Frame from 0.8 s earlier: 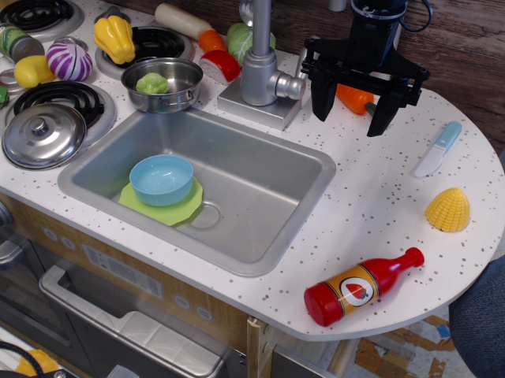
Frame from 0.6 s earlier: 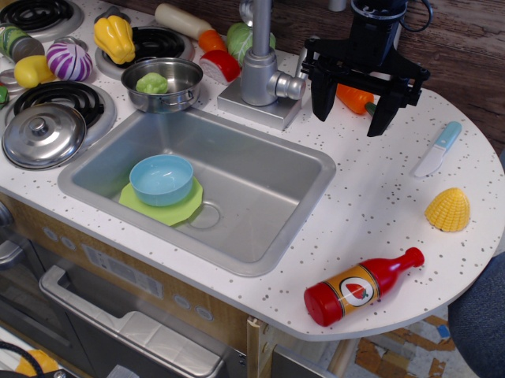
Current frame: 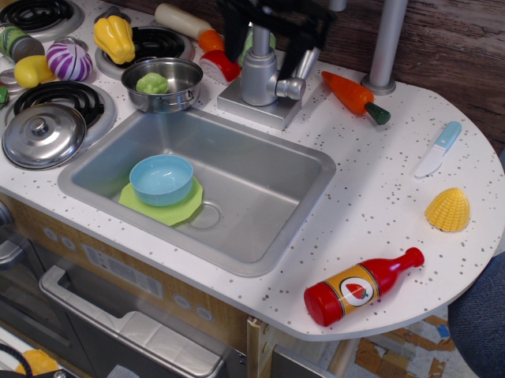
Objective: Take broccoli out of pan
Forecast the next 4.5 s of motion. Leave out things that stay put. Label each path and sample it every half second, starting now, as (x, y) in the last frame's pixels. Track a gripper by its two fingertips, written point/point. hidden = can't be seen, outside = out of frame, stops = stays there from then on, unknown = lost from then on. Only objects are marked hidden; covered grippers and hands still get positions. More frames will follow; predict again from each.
green toy broccoli: (152, 85) (152, 85) (152, 85) (152, 85) (151, 85) (152, 84) (149, 73) (142, 52) (171, 90) (211, 190)
black gripper: (232, 61)/(284, 77) (175, 51)/(223, 66) (156, 56)/(198, 67) (139, 63)/(177, 72) (135, 82)/(170, 89) (135, 90)/(172, 94) (132, 79)/(169, 84) (125, 57)/(162, 67) (151, 96)/(193, 104) (175, 120)/(222, 128)

